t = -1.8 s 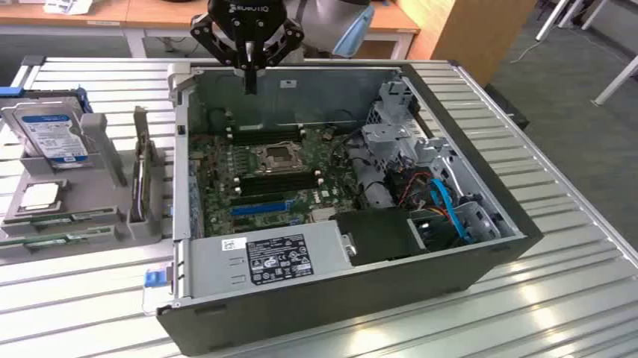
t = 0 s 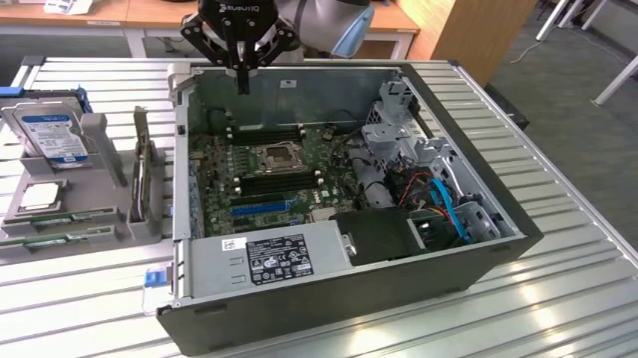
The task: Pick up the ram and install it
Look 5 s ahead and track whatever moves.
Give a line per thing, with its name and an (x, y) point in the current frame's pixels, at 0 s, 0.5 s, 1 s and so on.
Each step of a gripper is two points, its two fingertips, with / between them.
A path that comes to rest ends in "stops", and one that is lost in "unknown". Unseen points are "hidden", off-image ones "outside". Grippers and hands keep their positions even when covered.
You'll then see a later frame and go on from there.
gripper: (242, 90)/(242, 90) (237, 90)/(237, 90) (232, 91)/(232, 91) (225, 91)/(225, 91) (218, 91)/(218, 91) (211, 91)/(211, 91) (204, 91)/(204, 91) (197, 92)/(197, 92) (191, 92)/(191, 92) (185, 92)/(185, 92) (179, 92)/(179, 92)

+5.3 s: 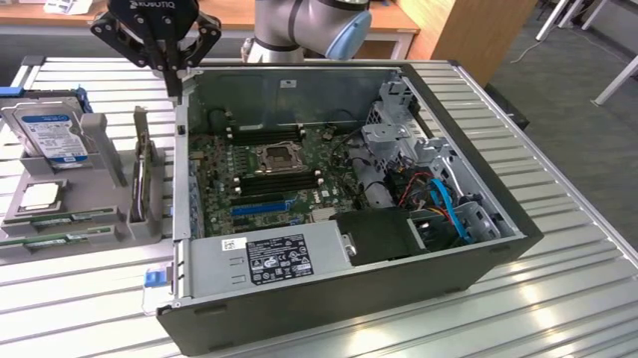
gripper: (176, 92)/(176, 92) (171, 92)/(170, 92) (162, 93)/(162, 93) (152, 93)/(152, 93) (141, 93)/(141, 93) (129, 94)/(129, 94) (118, 94)/(118, 94) (106, 94)/(106, 94) (95, 95)/(95, 95) (84, 95)/(84, 95) (73, 96)/(73, 96)

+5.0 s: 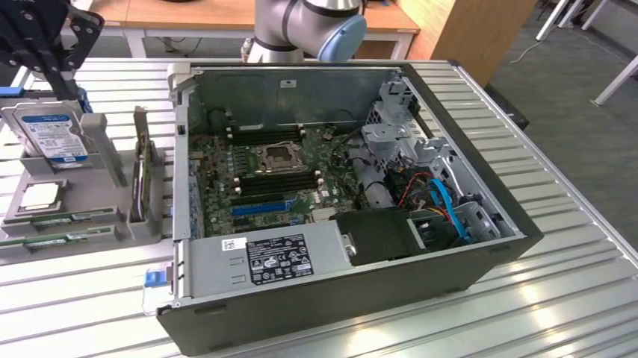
gripper: (73, 96)/(73, 96) (62, 96)/(61, 96) (50, 97)/(50, 97) (40, 97)/(39, 97) (34, 97)/(34, 97) (34, 97)/(34, 97) (33, 100)/(32, 100) (30, 105)/(30, 105) (28, 110)/(28, 110) (26, 114)/(26, 114) (24, 119)/(24, 119)

